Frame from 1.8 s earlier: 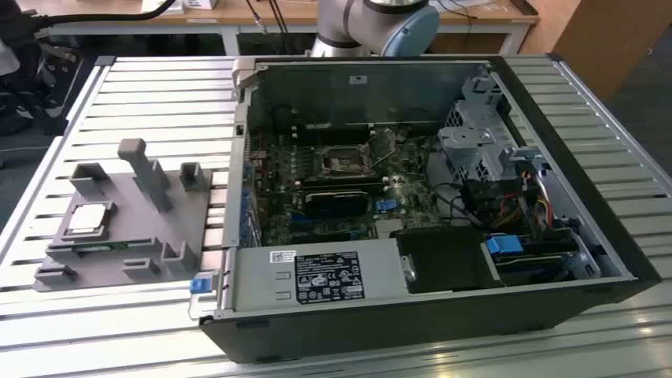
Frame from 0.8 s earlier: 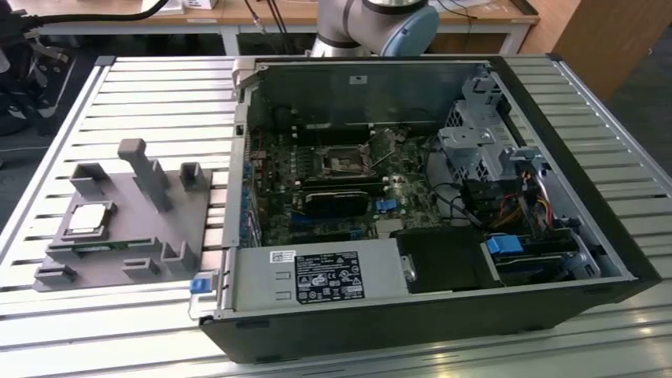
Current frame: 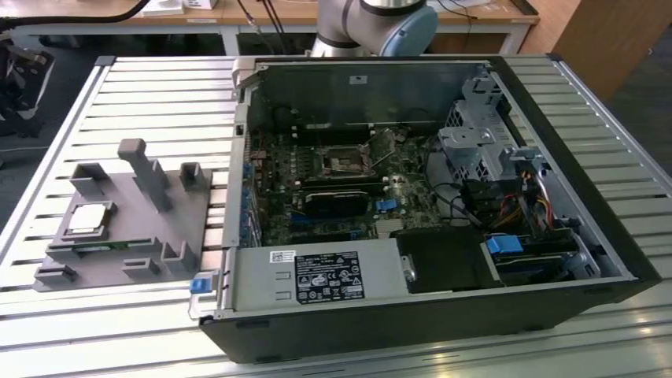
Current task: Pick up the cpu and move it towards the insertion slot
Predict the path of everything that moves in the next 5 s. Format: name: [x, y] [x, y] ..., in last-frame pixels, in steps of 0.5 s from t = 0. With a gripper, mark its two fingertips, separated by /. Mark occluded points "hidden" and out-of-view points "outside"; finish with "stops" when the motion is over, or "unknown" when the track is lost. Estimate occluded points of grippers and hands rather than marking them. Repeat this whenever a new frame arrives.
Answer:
gripper: [32, 131]/[32, 131] [22, 132]/[22, 132] [22, 134]/[21, 134] [32, 137]/[16, 138] [43, 140]/[10, 142] [50, 143]/[9, 145] [52, 147]/[12, 149] [54, 150]/[14, 153] [56, 153]/[16, 155] [58, 155]/[19, 158] [61, 158]/[21, 160]

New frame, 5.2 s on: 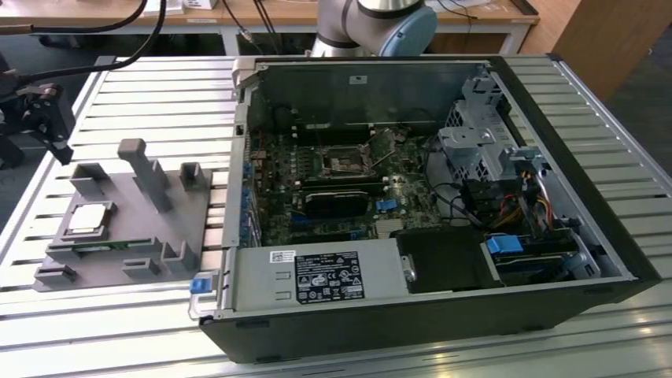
gripper: [62, 159]/[22, 161] [66, 160]/[20, 163] [67, 162]/[22, 165] [68, 164]/[23, 166] [69, 165]/[24, 168] [70, 168]/[26, 170] [72, 170]/[28, 173] [74, 172]/[31, 175] [76, 175]/[33, 177] [78, 177]/[35, 180] [80, 180]/[38, 183]

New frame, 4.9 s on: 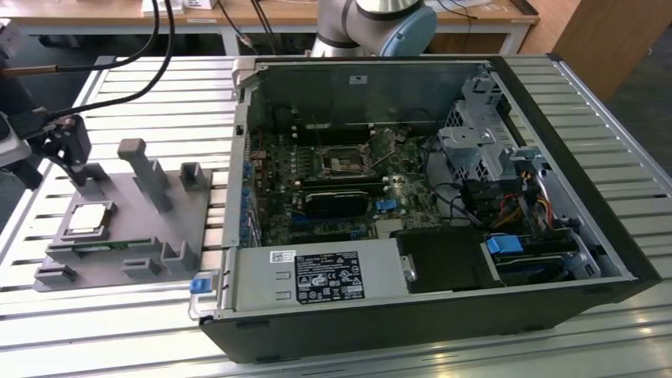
gripper: [80, 180]/[37, 183] [82, 183]/[40, 186] [84, 185]/[43, 188] [86, 188]/[45, 190] [88, 190]/[47, 193] [96, 192]/[42, 196] [102, 194]/[40, 198] [104, 197]/[43, 202] [105, 199]/[44, 205] [107, 202]/[47, 207] [109, 203]/[49, 209]

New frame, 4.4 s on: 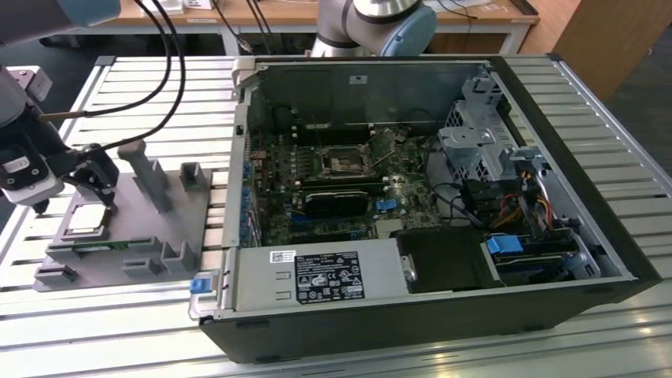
gripper: [107, 201]/[46, 207] [108, 203]/[48, 209] [110, 206]/[51, 212] [112, 208]/[54, 214] [110, 210]/[57, 216] [110, 211]/[61, 216] [109, 212]/[62, 217] [109, 212]/[63, 217] [107, 214]/[64, 219] stops

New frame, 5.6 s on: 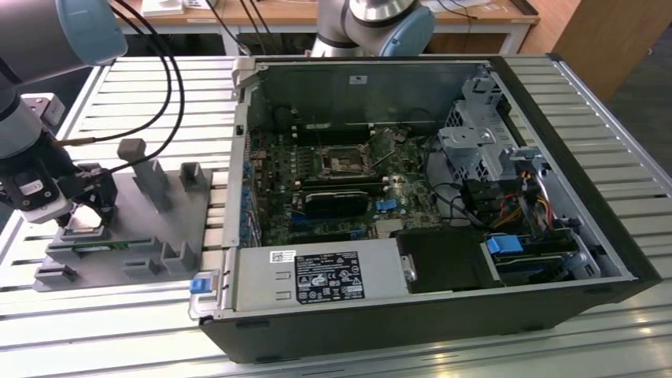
silver square CPU: [87, 217] [87, 217] [86, 217] [86, 217] [84, 215] [82, 213] [80, 211] [78, 210] [76, 208] stops
gripper: [106, 218]/[67, 221] [104, 218]/[71, 221] [104, 219]/[71, 221] [103, 218]/[72, 221] [102, 217]/[70, 220] [100, 215]/[68, 217] [98, 213]/[66, 215] [97, 212]/[65, 214] [96, 210]/[63, 212] [94, 208]/[61, 210] [92, 206]/[59, 208]

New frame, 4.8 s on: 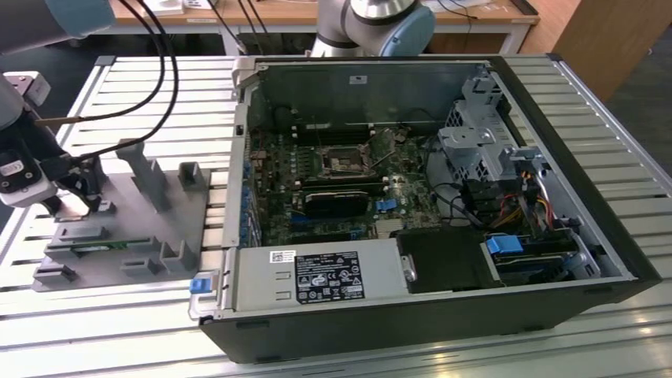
silver square CPU: [74, 206] [71, 204] [69, 202] [67, 200] [65, 198] [64, 196] [62, 193] [60, 191] [59, 189] [57, 187] [55, 185]
gripper: [93, 207]/[60, 209] [92, 205]/[58, 207] [90, 203]/[57, 206] [88, 201]/[54, 203] [86, 199]/[52, 201] [85, 197]/[50, 199] [83, 195]/[49, 197] [82, 192]/[47, 195] [80, 190]/[45, 192] [79, 188]/[43, 190] [77, 186]/[41, 188]

